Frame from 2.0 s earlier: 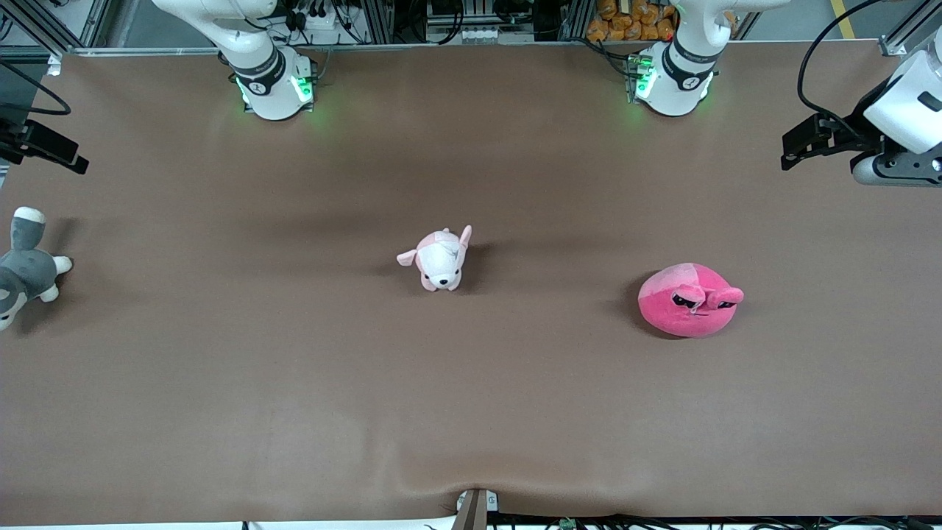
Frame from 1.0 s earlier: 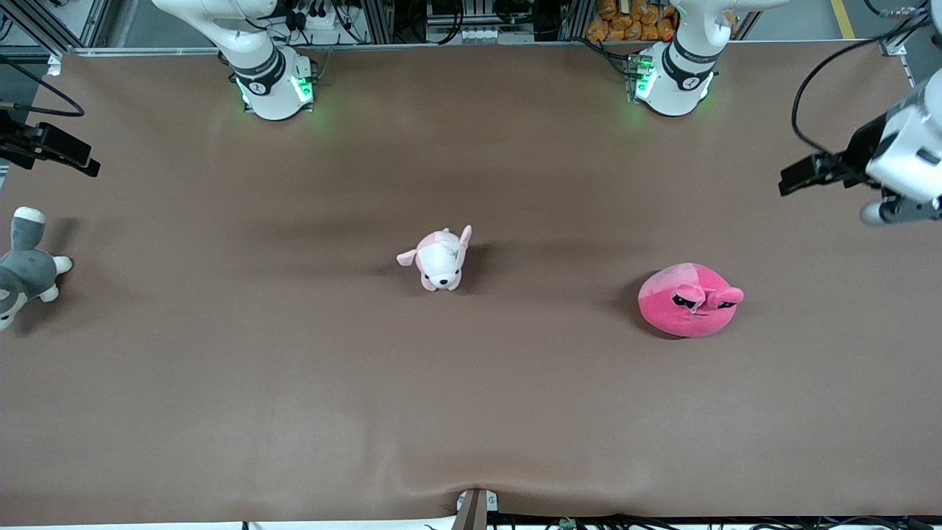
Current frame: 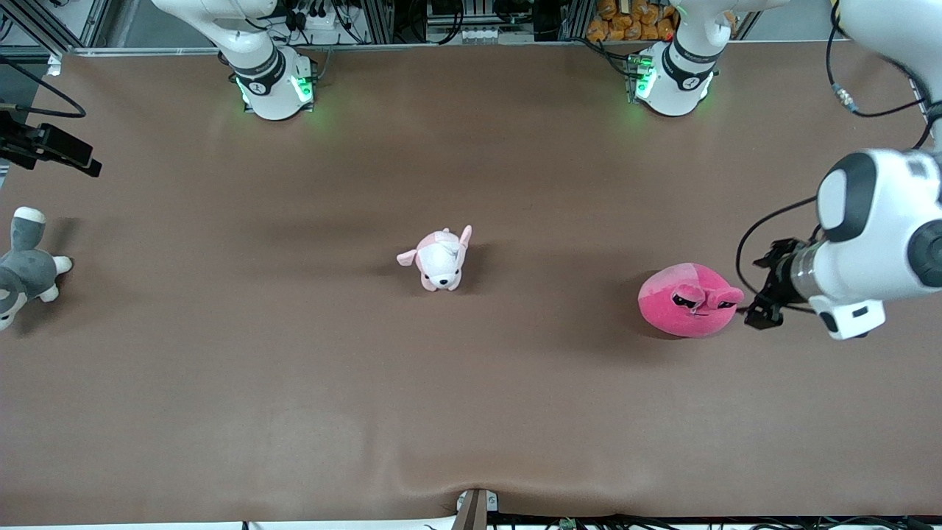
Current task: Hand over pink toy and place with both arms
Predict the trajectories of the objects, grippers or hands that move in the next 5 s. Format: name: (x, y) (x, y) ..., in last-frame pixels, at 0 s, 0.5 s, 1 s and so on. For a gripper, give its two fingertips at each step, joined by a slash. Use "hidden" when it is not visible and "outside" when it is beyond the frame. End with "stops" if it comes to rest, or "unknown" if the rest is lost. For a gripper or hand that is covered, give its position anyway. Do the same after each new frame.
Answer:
round pink plush toy: (689, 300) (689, 300) (690, 300) (697, 303) (667, 267) (589, 241) (500, 217) (431, 205) (396, 216) (368, 224) (368, 222)
robot's left gripper: (745, 308)/(761, 264) (728, 318)/(734, 276) (727, 303)/(728, 292) (737, 303)/(737, 296) (709, 261)/(709, 254) (627, 214)/(628, 207) (522, 183)/(522, 176) (443, 178)/(444, 171) (397, 205)/(398, 199) (378, 206)/(379, 201) (376, 204)/(377, 199)
robot's right gripper: (37, 164)/(96, 171) (41, 164)/(101, 170) (41, 163)/(101, 169) (41, 163)/(101, 169) (42, 161)/(102, 168) (43, 161)/(102, 167) (42, 161)/(102, 167) (45, 161)/(105, 167) (39, 161)/(99, 168) (56, 204)/(113, 209) (109, 198)/(154, 211)

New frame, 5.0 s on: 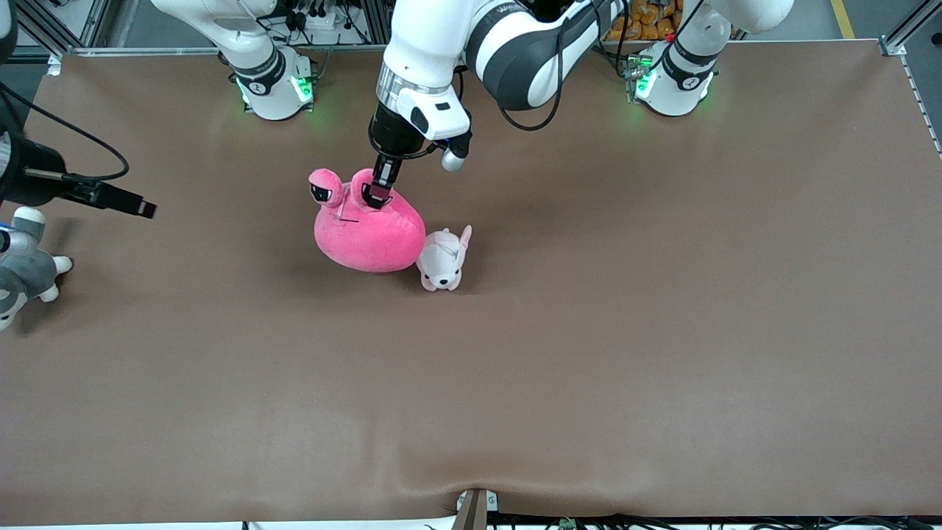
round pink plush toy: (368, 222) (368, 222) (368, 222) (369, 222) (366, 222) (285, 240) (214, 274) (216, 280) (210, 287) stops
robot's left gripper: (376, 204)/(377, 199) (376, 204)/(378, 199) (376, 204)/(378, 199) (377, 205)/(378, 200) (377, 205)/(378, 200) (378, 217)/(383, 193) (454, 270)/(450, 229) (597, 337)/(585, 287) (706, 360)/(695, 307) (773, 322)/(779, 274) (785, 264)/(816, 228)
robot's right gripper: (105, 199)/(152, 211) (194, 171)/(219, 208) (283, 178)/(301, 224) (321, 174)/(340, 214) (331, 186)/(337, 198) (255, 213)/(257, 221) (173, 255)/(175, 261) (182, 272)/(185, 277) (129, 264)/(149, 286) (74, 239)/(112, 265) (10, 183)/(65, 190)

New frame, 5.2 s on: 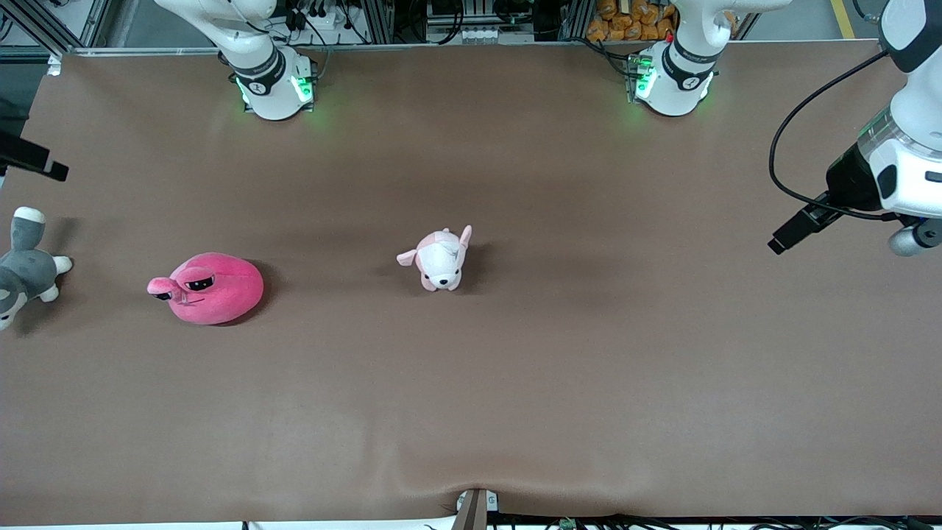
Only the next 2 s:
robot's left gripper: (779, 250)/(821, 221) (772, 220)/(829, 208) (778, 188)/(840, 189) (796, 178)/(859, 178) (794, 176)/(858, 178)
robot's right gripper: (8, 170)/(65, 174) (74, 165)/(134, 162) (35, 156)/(100, 155) stops

